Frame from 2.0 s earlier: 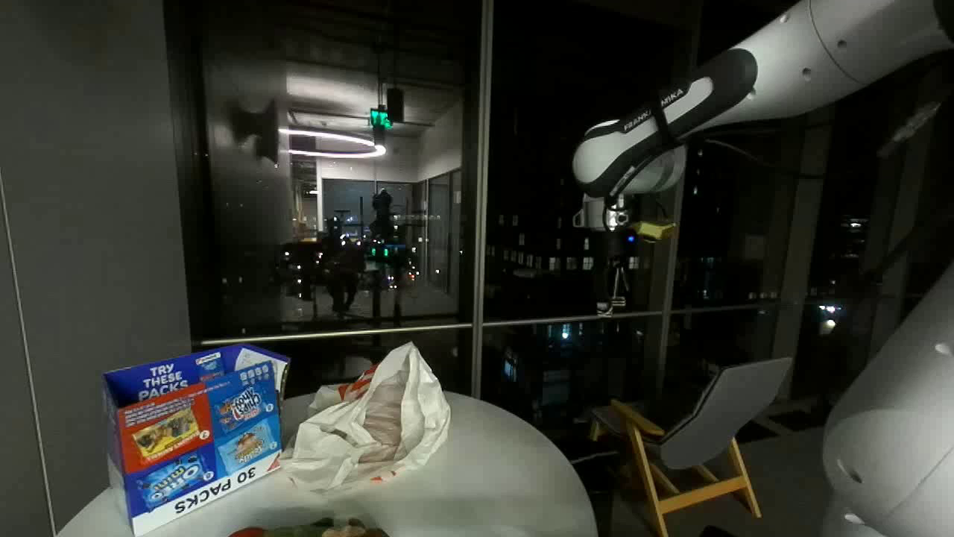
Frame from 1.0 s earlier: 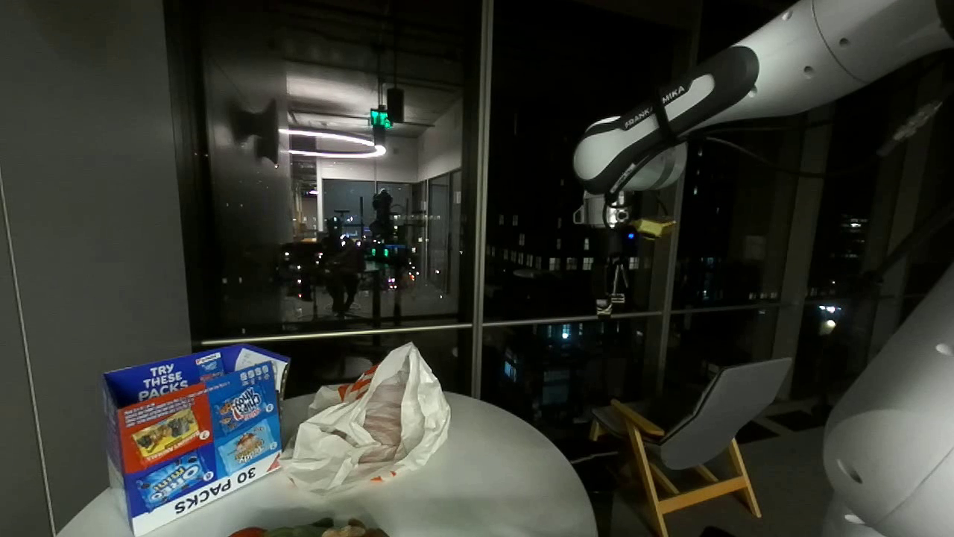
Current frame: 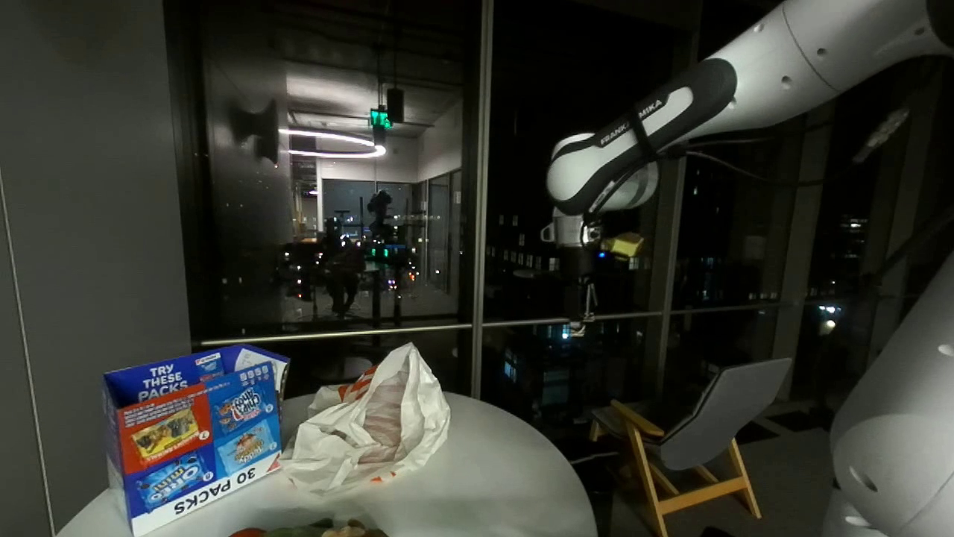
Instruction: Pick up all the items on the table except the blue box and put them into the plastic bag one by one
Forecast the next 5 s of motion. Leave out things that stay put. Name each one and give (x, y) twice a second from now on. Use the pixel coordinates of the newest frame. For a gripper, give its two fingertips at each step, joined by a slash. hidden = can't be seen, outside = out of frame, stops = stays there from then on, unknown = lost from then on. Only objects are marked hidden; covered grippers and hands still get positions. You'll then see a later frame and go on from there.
gripper: (585, 325)/(576, 339) (489, 403)/(485, 428) (436, 442)/(423, 477) (422, 463)/(408, 501) (382, 513)/outside outside outside outside outside outside outside

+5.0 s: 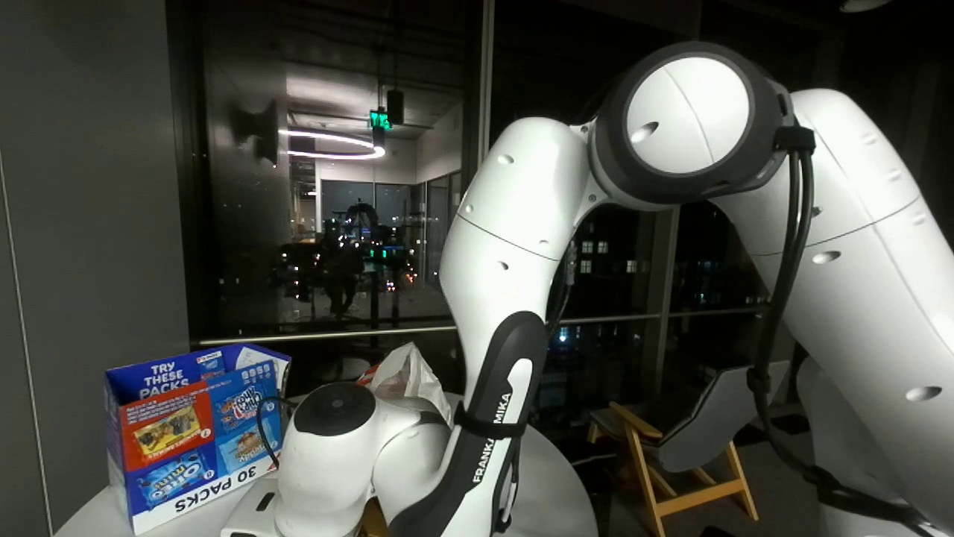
brown plush animal: hidden hidden (361, 505) (394, 442) (421, 412) (426, 404) (424, 401) (416, 405) (406, 411) (399, 415) (398, 421)
gripper: outside outside (344, 532)/(344, 536) (400, 438)/(400, 443) (451, 407)/(451, 411) (445, 401)/(445, 405) (422, 400)/(421, 403) (418, 411)/(417, 414) (394, 418)/(392, 422) (398, 407)/(397, 410) (391, 395)/(390, 403)

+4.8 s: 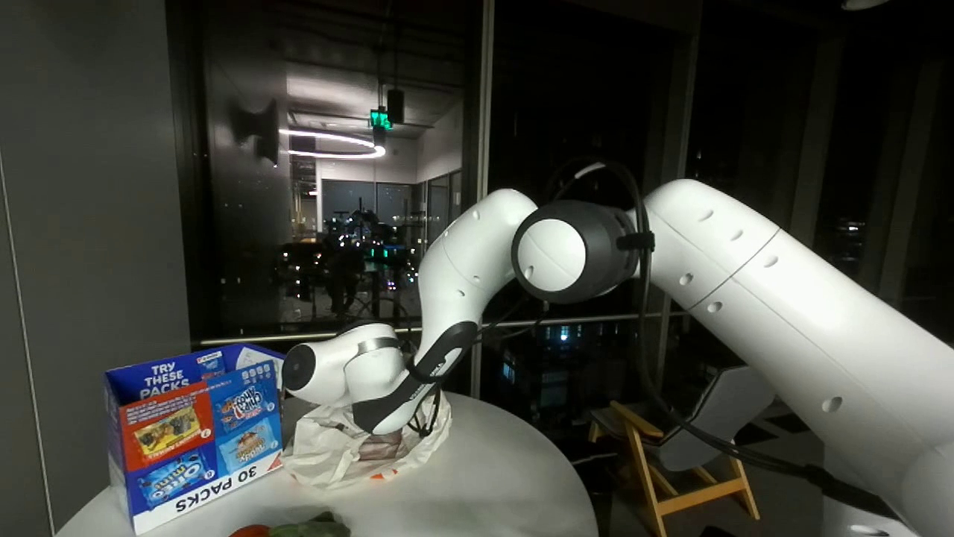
gripper: (393, 396)/(392, 399) (390, 397)/(384, 419) (384, 398)/(374, 439) (371, 443)/(359, 489) (369, 496)/outside outside outside outside outside (329, 527)/outside outside

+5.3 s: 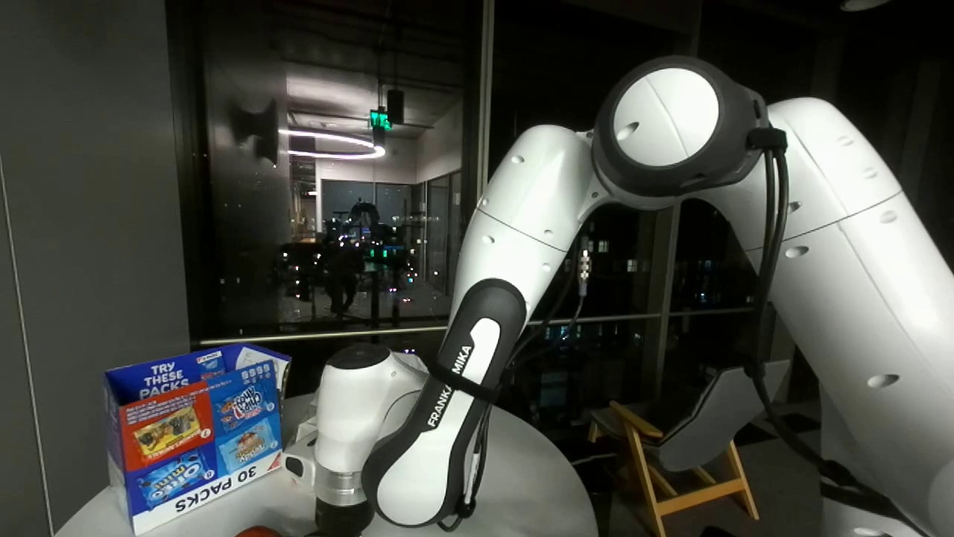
dark rectangular block: hidden (302, 525) (340, 412) hidden hidden hidden hidden hidden hidden hidden hidden
gripper: outside (325, 521)/outside (365, 411)/(362, 427) (427, 379)/(423, 394) (446, 387)/(445, 402) (425, 378)/(425, 392) (423, 380)/(423, 393) (416, 385)/(416, 398) (412, 372)/(412, 405) (377, 393)/(374, 437) (322, 442)/(316, 495)

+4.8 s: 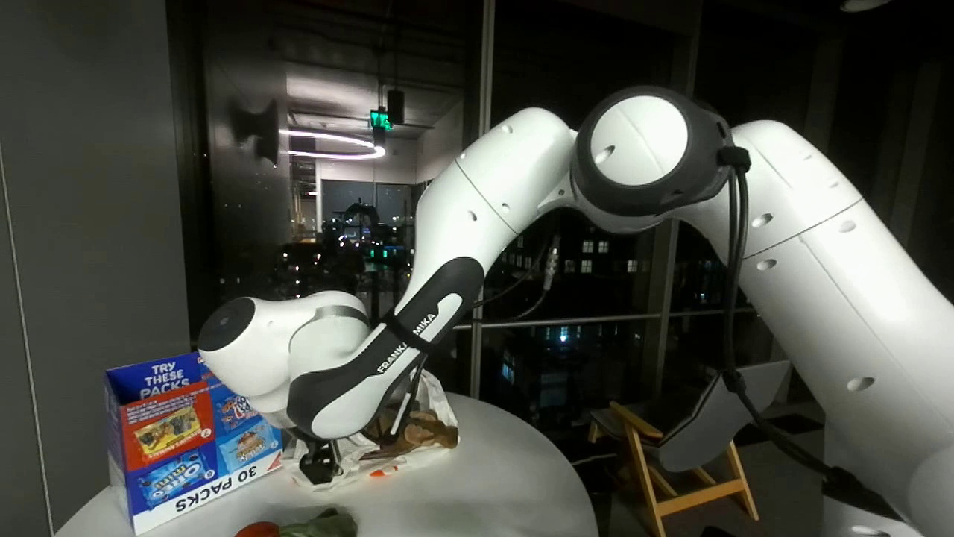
orange plush vegetable with green leaves: (294, 533) (294, 533) (294, 533) (288, 533) (288, 522) (335, 434) (404, 384) (407, 432) (403, 426) (399, 415) hidden
gripper: (342, 418)/(337, 468) (295, 492)/outside outside outside (256, 533)/outside (319, 418)/(319, 425) (398, 371)/(398, 377) (401, 427)/(401, 434) (391, 394)/(391, 400) (403, 398)/(404, 405) (385, 393)/(386, 399)

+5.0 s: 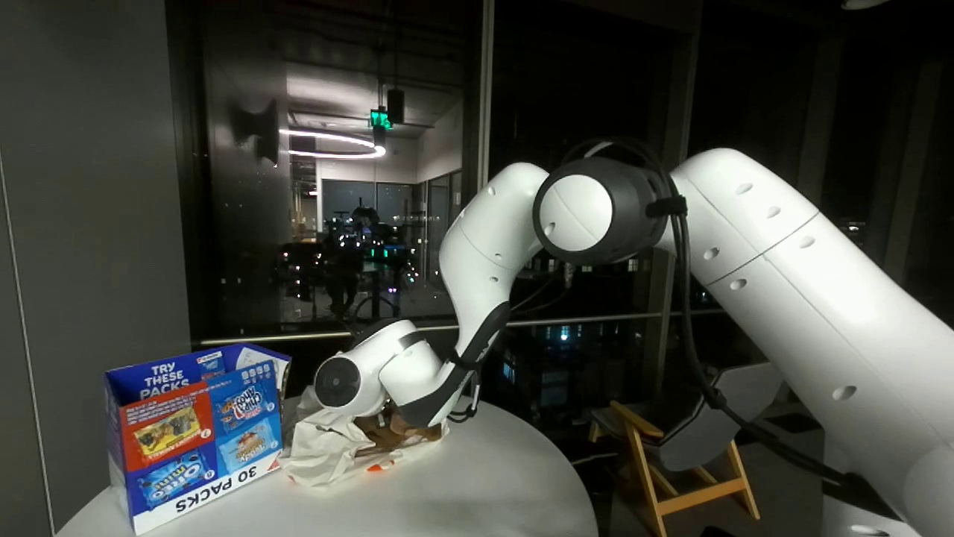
gripper: (385, 393)/(386, 399) (380, 392)/(382, 405) (365, 384)/(370, 420) (348, 381)/(350, 422) (338, 407)/(341, 452) (341, 416)/(350, 459) (343, 418)/(359, 459) (332, 418)/(349, 459) (337, 429)/(354, 468) (338, 439)/(346, 456) (344, 441)/(345, 443)

